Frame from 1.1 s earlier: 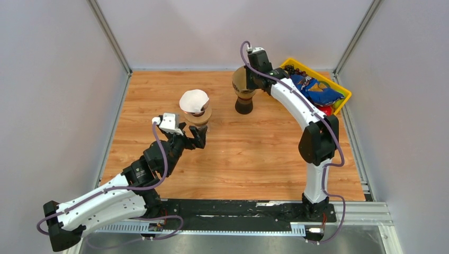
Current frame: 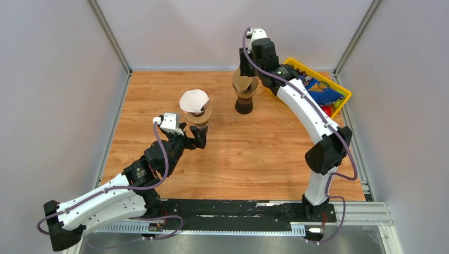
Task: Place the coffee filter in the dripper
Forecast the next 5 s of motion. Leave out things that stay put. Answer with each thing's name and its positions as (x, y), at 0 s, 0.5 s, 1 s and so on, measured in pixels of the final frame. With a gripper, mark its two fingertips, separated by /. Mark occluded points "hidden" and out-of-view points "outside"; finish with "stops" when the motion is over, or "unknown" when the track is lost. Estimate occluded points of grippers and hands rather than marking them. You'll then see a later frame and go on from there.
robot's left gripper: (186, 122)/(206, 125) (186, 123)/(207, 126) (185, 124)/(206, 126) (185, 124)/(206, 126) (185, 124)/(207, 126) (186, 124)/(207, 126) (186, 124)/(207, 127) (186, 124)/(207, 127) (185, 124)/(206, 126) (183, 118)/(205, 120) (170, 107)/(192, 104)
robot's right gripper: (242, 67)/(250, 65) (243, 75)/(249, 74) (244, 82)/(249, 81) (246, 81)/(251, 80) (246, 85)/(250, 84) (244, 86)/(248, 84) (245, 86)/(248, 84) (245, 85)/(249, 83) (245, 82)/(252, 79) (245, 67)/(260, 61) (296, 85)/(318, 90)

